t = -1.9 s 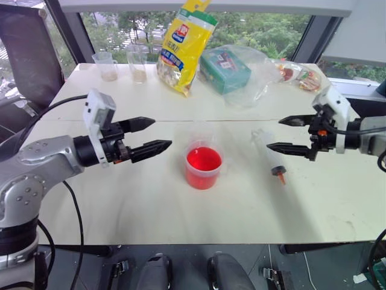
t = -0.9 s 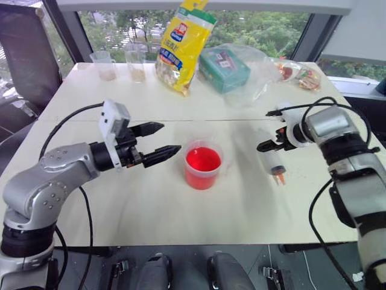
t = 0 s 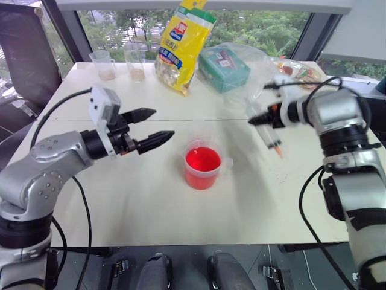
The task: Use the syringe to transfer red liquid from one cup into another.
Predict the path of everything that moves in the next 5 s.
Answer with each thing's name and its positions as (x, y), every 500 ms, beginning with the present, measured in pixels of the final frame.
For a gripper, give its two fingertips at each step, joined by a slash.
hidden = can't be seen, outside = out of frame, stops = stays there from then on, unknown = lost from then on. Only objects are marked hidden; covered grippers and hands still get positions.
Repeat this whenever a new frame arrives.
clear plastic syringe: (264, 126) (230, 95) (212, 120) (205, 135) (204, 136) (206, 137) (207, 136) (207, 135) (206, 133) (206, 132) (203, 130)
left gripper: (175, 132)/(156, 111) (186, 113)/(170, 92) (200, 113)/(187, 90) (209, 118)/(198, 95) (212, 118)/(203, 100) (211, 111)/(206, 101) (212, 107)/(207, 99) (212, 104)/(207, 96) (211, 101)/(207, 93) (210, 98)/(206, 91) (205, 101)/(194, 84)
right gripper: (248, 121)/(260, 118) (215, 91)/(234, 80) (198, 116)/(216, 105) (191, 132)/(208, 121) (191, 134)/(208, 123) (193, 134)/(209, 123) (194, 134)/(210, 123) (194, 134)/(210, 123) (194, 135)/(210, 123) (193, 134)/(210, 123) (190, 133)/(207, 121)

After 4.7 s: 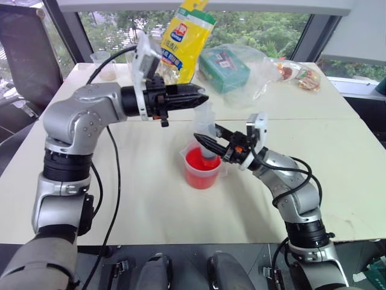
clear plastic syringe: (206, 131) (202, 129) (200, 105) (198, 82) (194, 97) (194, 98) (194, 101) (194, 104) (195, 105) (196, 106) (200, 100)
left gripper: (209, 97)/(205, 89) (201, 103)/(186, 80) (187, 99)/(171, 78) (172, 95)/(156, 76) (200, 83)/(183, 63) (206, 80)/(188, 63) (198, 72)/(191, 66) (199, 78)/(191, 72) (199, 85)/(191, 77) (200, 91)/(191, 80) (180, 95)/(164, 76)
right gripper: (193, 134)/(210, 122) (189, 132)/(206, 120) (187, 108)/(204, 97) (185, 83)/(203, 73) (182, 97)/(198, 86) (181, 99)/(198, 88) (182, 102)/(198, 92) (182, 105)/(198, 94) (182, 106)/(199, 95) (184, 105)/(200, 95) (188, 97)/(205, 86)

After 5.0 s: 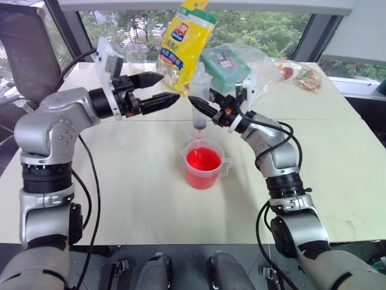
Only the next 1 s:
clear plastic syringe: (200, 100) (241, 68) (268, 146)
left gripper: (180, 95)/(164, 76) (177, 124)/(161, 106) (180, 127)/(163, 111)
right gripper: (188, 97)/(205, 86) (227, 62)/(243, 53) (255, 139)/(265, 134)

